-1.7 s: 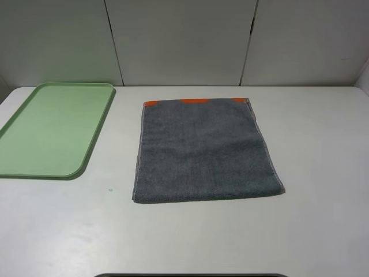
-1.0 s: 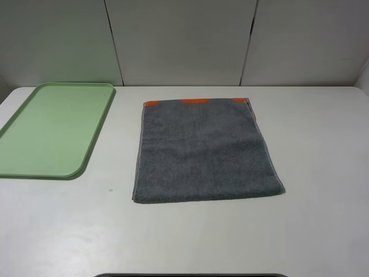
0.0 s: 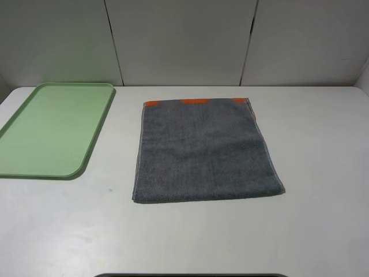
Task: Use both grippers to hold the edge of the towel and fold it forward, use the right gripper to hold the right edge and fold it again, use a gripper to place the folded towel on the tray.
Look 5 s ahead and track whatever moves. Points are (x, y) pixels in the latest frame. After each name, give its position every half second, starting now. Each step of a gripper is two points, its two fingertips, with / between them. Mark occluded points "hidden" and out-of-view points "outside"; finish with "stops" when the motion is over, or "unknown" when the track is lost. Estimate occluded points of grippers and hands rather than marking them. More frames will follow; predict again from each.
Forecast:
left gripper: outside outside outside outside outside outside (5, 101)/(6, 225) (57, 113)/(59, 216) (115, 129)/(120, 208) (138, 150)/(139, 219) (152, 153)/(152, 217)
right gripper: outside outside outside outside outside (358, 102)/(336, 153) (328, 119)/(308, 172) (304, 127)/(290, 179) (282, 134)/(275, 183) (271, 144)/(264, 188) (266, 145)/(259, 186)

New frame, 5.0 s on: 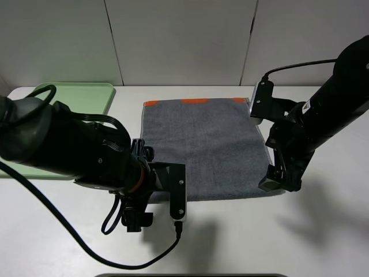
left gripper: (152, 153)/(152, 218) (154, 152)/(154, 216) (156, 151)/(156, 215) (157, 151)/(157, 215) (157, 157)/(158, 213) (156, 172)/(158, 206) (155, 182)/(157, 200) (155, 191)/(155, 196) (154, 191)/(155, 196) (152, 180)/(152, 185) (145, 162)/(146, 167)
right gripper: (266, 144)/(259, 186) (270, 154)/(261, 193) (271, 164)/(262, 202) (265, 173)/(257, 210) (261, 170)/(252, 203) (259, 174)/(253, 198) (260, 181)/(256, 195) (261, 187)/(259, 192) (261, 187)/(259, 192) (264, 184)/(263, 188) (271, 172)/(270, 176)

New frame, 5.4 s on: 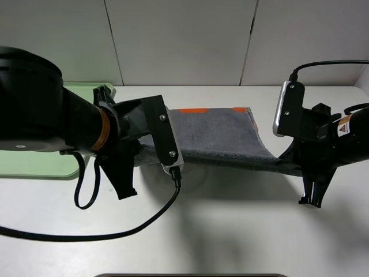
gray towel with orange pattern: (206, 141) (208, 147) (205, 150) (199, 149) (194, 149) (193, 150) (194, 149) (194, 150) stops
left gripper: (138, 145)/(140, 150) (137, 143)/(138, 148) (136, 136)/(137, 141) (135, 126)/(136, 130) (135, 120)/(136, 124) (136, 124)/(137, 128) (138, 126)/(140, 130) (138, 125)/(140, 130) (132, 127)/(147, 138) (130, 127)/(149, 140) (128, 126)/(149, 133)
right gripper: (278, 159)/(277, 164) (292, 153)/(290, 158) (289, 143)/(287, 147) (273, 129)/(271, 133) (256, 118)/(255, 122) (244, 115)/(243, 119) (238, 112)/(238, 116) (237, 113)/(236, 117) (241, 116)/(231, 129) (245, 113)/(230, 128) (251, 107)/(234, 119)

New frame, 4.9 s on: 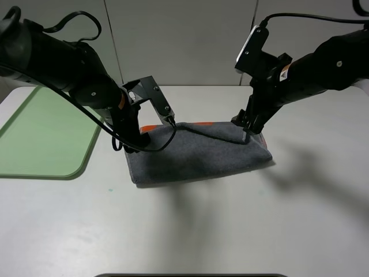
left gripper: (130, 127)/(149, 140) (122, 122)/(146, 111) (95, 47)/(106, 77) outside outside outside outside outside outside outside outside
right gripper: (249, 107)/(232, 121) (255, 106)/(240, 114) (255, 106)/(240, 114) (254, 105)/(239, 112) (253, 103)/(238, 110) (252, 102)/(237, 109) (251, 102)/(236, 108) (251, 102)/(236, 108) (246, 96)/(236, 107) (242, 100)/(237, 115) (252, 108)/(250, 124)

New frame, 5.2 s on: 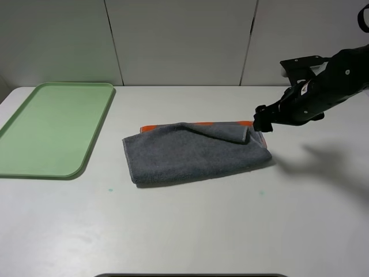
gray towel with orange pattern: (195, 152) (195, 152) (195, 152) (195, 151) (197, 152) (201, 153) (206, 153) (215, 151) (226, 146) (218, 149) (208, 155)
right gripper: (257, 110)/(255, 127) (252, 133)/(252, 150) (242, 142)/(242, 158) (237, 145)/(242, 155) (236, 145)/(238, 150) (241, 145)/(243, 150) (246, 139)/(248, 144) (254, 132)/(256, 137) (261, 118)/(263, 123) (238, 129)/(241, 135) (210, 143)/(213, 149)

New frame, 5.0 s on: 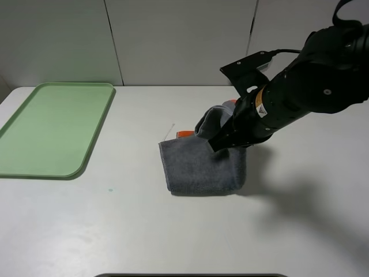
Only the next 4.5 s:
gray towel with orange pattern: (208, 155) (192, 157) (191, 163) (188, 164) (184, 164) (179, 164) (175, 164) stops
right gripper: (210, 143)/(213, 149) (179, 147)/(183, 154) (165, 162)/(168, 169) (150, 166)/(153, 173) (140, 163)/(145, 172) (131, 158)/(139, 169) (122, 152)/(133, 167) (160, 154)/(168, 168) (214, 173)/(221, 189) (272, 182)/(281, 195)

